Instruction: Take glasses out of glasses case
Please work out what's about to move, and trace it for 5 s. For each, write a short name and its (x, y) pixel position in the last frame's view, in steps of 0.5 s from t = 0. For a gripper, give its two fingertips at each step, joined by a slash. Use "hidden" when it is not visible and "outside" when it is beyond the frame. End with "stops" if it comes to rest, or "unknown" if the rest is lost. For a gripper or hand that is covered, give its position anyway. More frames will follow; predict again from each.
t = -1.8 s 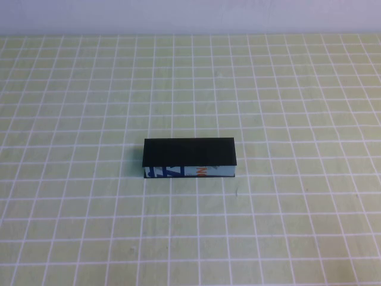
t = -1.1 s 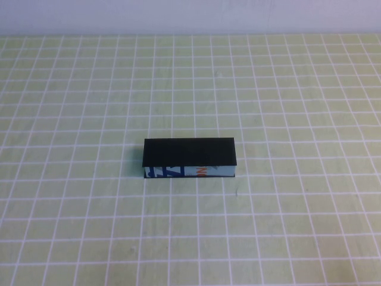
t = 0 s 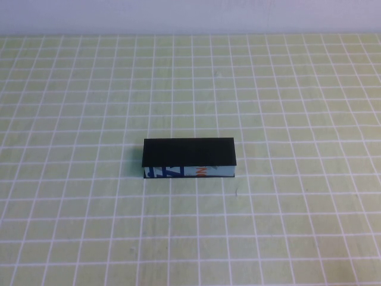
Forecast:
robot's left gripper: outside (34, 221)/(34, 221) (83, 115)/(83, 115) (146, 96)/(147, 96) (179, 131)/(179, 131) (177, 138)/(177, 138) (176, 139)/(176, 139) (175, 140)/(175, 140) (168, 137)/(168, 137) stops
robot's right gripper: outside outside outside outside outside outside outside (333, 164)/(333, 164) (215, 173)/(216, 172) (194, 173)/(196, 157) (190, 169)/(192, 153)

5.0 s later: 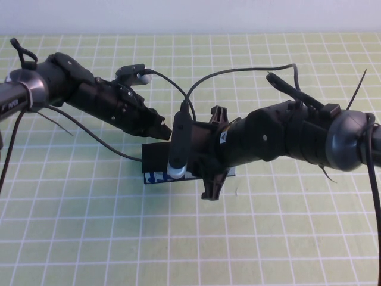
black glasses case with printed sides: (189, 160) (189, 160) (187, 158) (185, 157) (184, 158) (183, 162) (183, 163) (182, 164) (182, 163) (184, 155) (185, 153)
robot's left gripper: (170, 136)/(170, 136) (170, 139)/(170, 139) (170, 140)/(170, 140) (170, 139)/(170, 139) (137, 88)/(137, 88) (141, 154)/(141, 154) (148, 153)/(148, 153) (149, 155)/(149, 155) (149, 155)/(149, 155) (150, 156)/(150, 156) (152, 159)/(152, 159)
robot's right gripper: (190, 169)/(192, 153) (191, 174)/(193, 158) (190, 169)/(191, 157) (188, 154)/(189, 152) (186, 146)/(186, 145) (184, 140)/(184, 139) (183, 140)/(184, 139) (172, 137)/(178, 126) (193, 176)/(194, 176) (206, 140)/(207, 140) (206, 129)/(206, 129)

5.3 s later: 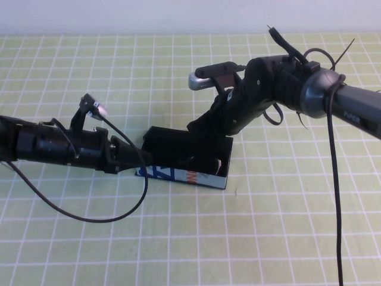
black-framed glasses: (185, 163) (182, 170) (182, 170) (182, 170) (182, 170) (183, 168) (182, 164) (188, 153) (211, 89) (244, 127) (277, 165)
robot's left gripper: (151, 159)/(151, 159) (151, 160)/(151, 160) (150, 138)/(150, 138) (148, 129)/(148, 129) (146, 130)/(146, 130) (146, 130)/(146, 130) (146, 131)/(146, 131) (148, 124)/(148, 124) (139, 90)/(139, 90) (132, 80)/(132, 80) (131, 85)/(131, 85)
robot's right gripper: (207, 136)/(207, 136) (206, 140)/(206, 140) (188, 147)/(188, 147) (173, 167)/(179, 154) (174, 169)/(180, 155) (177, 173)/(183, 159) (179, 168)/(180, 164) (180, 152)/(181, 149) (204, 85)/(206, 83) (303, 132)/(306, 132) (279, 164)/(282, 165)

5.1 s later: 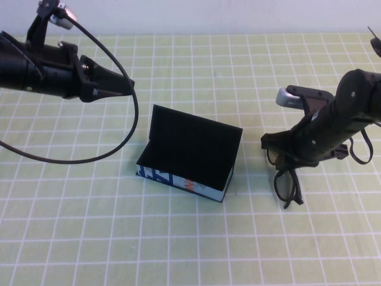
robot's left gripper: (131, 87)/(131, 87) (131, 85)/(131, 85) (116, 43)/(116, 43) (37, 94)/(37, 94) outside outside outside outside stops
robot's right gripper: (278, 166)/(281, 167) (279, 164)/(293, 164) (331, 143)/(337, 143) outside outside outside outside outside outside outside outside

